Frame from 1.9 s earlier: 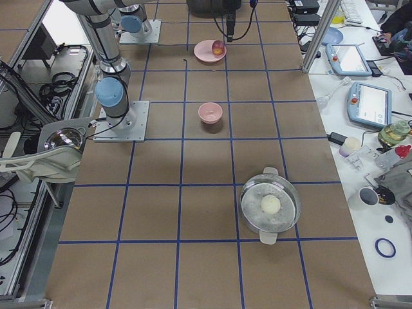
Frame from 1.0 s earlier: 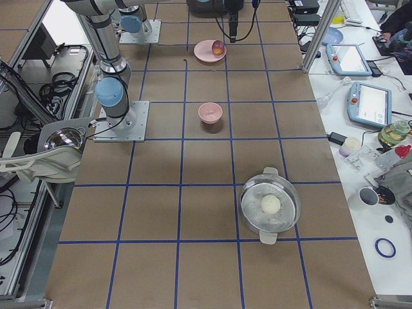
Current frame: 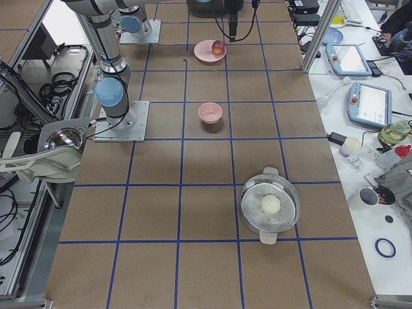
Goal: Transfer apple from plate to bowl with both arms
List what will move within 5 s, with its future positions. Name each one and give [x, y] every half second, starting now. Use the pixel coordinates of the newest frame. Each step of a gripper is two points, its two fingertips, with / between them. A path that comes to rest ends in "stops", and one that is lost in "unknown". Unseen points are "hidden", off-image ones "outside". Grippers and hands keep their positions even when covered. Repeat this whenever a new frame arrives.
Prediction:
red apple: [218, 48] [218, 48] [218, 48] [218, 48] [218, 48] [218, 48] [218, 48] [218, 48] [220, 43] [221, 37] [222, 33]
pink bowl: [210, 113] [210, 113] [210, 113] [210, 113] [210, 113] [210, 113] [212, 111] [214, 110] [214, 101] [213, 90] [212, 83]
right gripper: [232, 42]/[232, 39] [232, 42]/[232, 39] [231, 60]/[231, 56] [230, 79]/[230, 76] [223, 100]/[223, 95] [214, 120]/[214, 114] [214, 123]/[214, 118] [216, 120]/[216, 117] [216, 110]/[216, 108] [215, 99]/[215, 97] [216, 92]/[216, 89]
left gripper: outside outside outside outside outside [220, 48]/[220, 42] [220, 49]/[220, 44] [220, 52]/[220, 46] [221, 47]/[221, 41] [222, 41]/[222, 35] [223, 37]/[223, 31]

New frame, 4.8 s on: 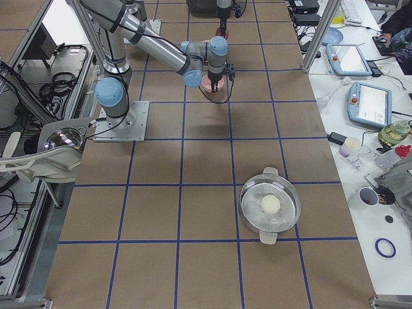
red apple: [222, 33] hidden hidden hidden [221, 53] [219, 61] [215, 70] [212, 79] stops
right gripper: [214, 92]/[214, 89] [219, 91]/[219, 88] [224, 90]/[224, 87] [227, 85]/[227, 81] [228, 64]/[228, 60] [227, 58]/[227, 54] [225, 54]/[225, 51] [224, 50]/[224, 47] stops
left gripper: [223, 37]/[223, 32] [224, 36]/[224, 31] [225, 36]/[225, 31] [225, 40]/[224, 35] [224, 55]/[221, 50] [222, 64]/[217, 59] [220, 72]/[214, 67] [218, 80]/[210, 75] outside outside outside

